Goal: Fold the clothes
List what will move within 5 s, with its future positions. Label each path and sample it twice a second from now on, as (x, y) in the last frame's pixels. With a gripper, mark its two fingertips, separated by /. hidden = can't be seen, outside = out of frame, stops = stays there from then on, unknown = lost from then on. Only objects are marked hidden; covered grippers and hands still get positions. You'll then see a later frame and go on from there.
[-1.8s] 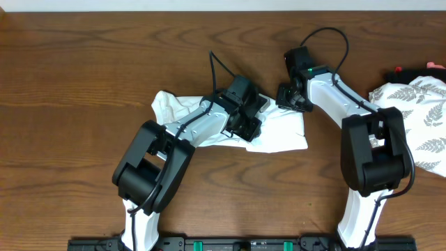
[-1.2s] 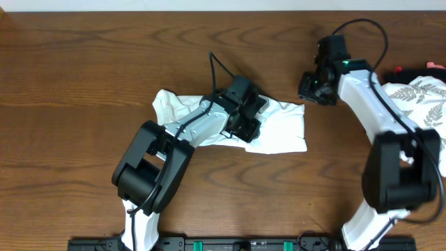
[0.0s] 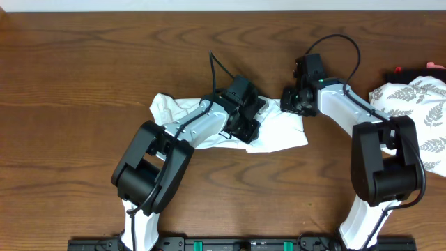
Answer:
white t-shirt with green print: (231, 125) (227, 124) (225, 123) (225, 123) (225, 123) (225, 123) (225, 123) (226, 123) (226, 123) (215, 122) (194, 118)
robot's left gripper: (252, 134)/(258, 137) (248, 130)/(257, 136) (243, 114)/(255, 121) (204, 104)/(219, 108) (147, 103)/(168, 102) (147, 119)/(166, 117) (159, 124)/(172, 120) (165, 125)/(172, 124) (171, 126)/(172, 126) (158, 124)/(159, 124) (119, 109)/(120, 109)
robot's right gripper: (282, 105)/(292, 107) (286, 105)/(297, 107) (284, 103)/(295, 105) (276, 118)/(286, 119) (276, 117)/(286, 118) (276, 117)/(286, 118) (276, 117)/(286, 118) (276, 117)/(286, 118) (276, 117)/(286, 118) (272, 113)/(285, 114) (293, 97)/(307, 99)

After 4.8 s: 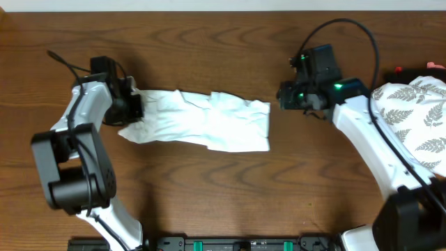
white t-shirt with green print: (199, 120) (185, 115) (170, 109) (169, 105) (174, 108) (176, 113) stops
robot's left gripper: (138, 116)/(139, 116) (94, 102)/(95, 102) (105, 88)/(106, 88) (175, 97)/(176, 97) (192, 109)/(193, 110) (199, 111)/(218, 121) (168, 92)/(185, 95) (167, 81)/(179, 83) (168, 83)/(180, 85) (176, 95)/(187, 96) (170, 83)/(195, 88)
robot's right gripper: (278, 96)/(292, 96) (307, 102)/(321, 104) (310, 105)/(323, 108) (310, 108)/(323, 110) (310, 108)/(323, 111) (310, 109)/(323, 111) (303, 106)/(309, 106) (267, 110)/(272, 108) (271, 112)/(276, 111) (273, 116)/(278, 114) (274, 117)/(280, 115)

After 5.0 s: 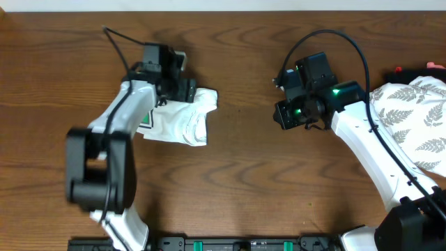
white t-shirt with green print: (176, 115) (176, 115) (177, 115) (176, 112) (175, 110) (175, 110) (174, 111) (173, 111) (171, 110) (169, 107) (167, 105)
robot's left gripper: (170, 83)/(195, 88) (144, 82)/(167, 75) (172, 107)/(184, 98) (171, 105)/(180, 96) (155, 90)/(174, 85) (165, 118)/(190, 116) (154, 128)/(181, 123) (142, 83)/(166, 81) (162, 91)/(166, 90) (163, 82)/(168, 82) (159, 73)/(173, 73)

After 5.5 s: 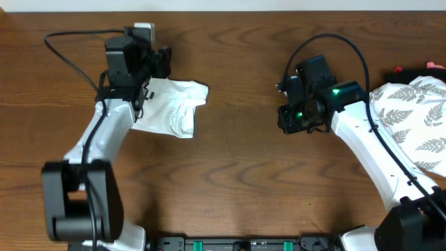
white t-shirt with green print: (167, 105) (167, 105) (167, 105) (167, 105) (167, 105) (169, 103) (171, 100) (153, 100) (110, 100) (67, 99) (67, 106)
robot's left gripper: (155, 47)/(172, 49) (191, 82)/(206, 85) (189, 83)/(208, 86) (142, 122)/(161, 99) (147, 136)/(157, 110) (156, 119)/(162, 99) (159, 115)/(159, 114) (139, 99)/(140, 98) (90, 87)/(91, 87) (45, 93)/(45, 92) (46, 115)/(47, 114)

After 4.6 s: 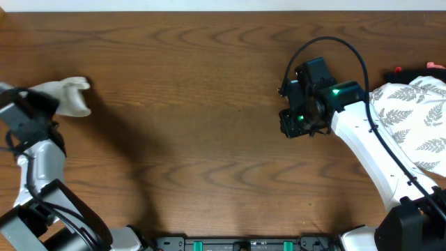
white t-shirt with green print: (59, 99) (70, 107) (77, 112) (84, 115) (88, 117) (87, 117) (81, 116) (74, 114) (65, 116) (59, 120) (61, 121)
robot's left gripper: (33, 97)/(33, 97) (55, 118)/(55, 118) (91, 129)/(92, 120) (95, 117)/(93, 103) (83, 102)/(83, 101) (74, 100)/(75, 100) (78, 111)/(79, 110) (72, 111)/(72, 110) (57, 115)/(57, 115) (49, 116)/(55, 105) (21, 123)/(29, 111)

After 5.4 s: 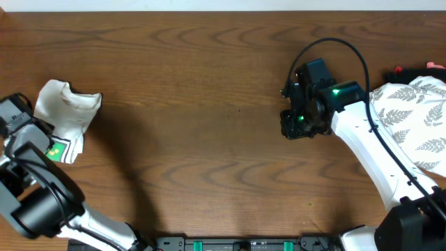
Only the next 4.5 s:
white t-shirt with green print: (61, 121) (61, 121) (64, 119) (71, 115) (82, 108) (85, 105) stops
robot's left gripper: (27, 147)/(35, 135) (32, 149)/(38, 139) (40, 151)/(43, 141) (50, 142)/(55, 131) (56, 143)/(67, 119) (52, 116)/(72, 87) (126, 89)/(158, 81) (130, 97)/(164, 91) (119, 116)/(156, 110) (125, 142)/(160, 135)
robot's right gripper: (283, 131)/(289, 131) (283, 132)/(289, 132) (283, 132)/(290, 131) (284, 132)/(290, 131) (284, 132)/(291, 132) (280, 131)/(293, 129) (269, 111)/(301, 107) (303, 97)/(337, 99) (325, 130)/(365, 131) (326, 162)/(366, 163)

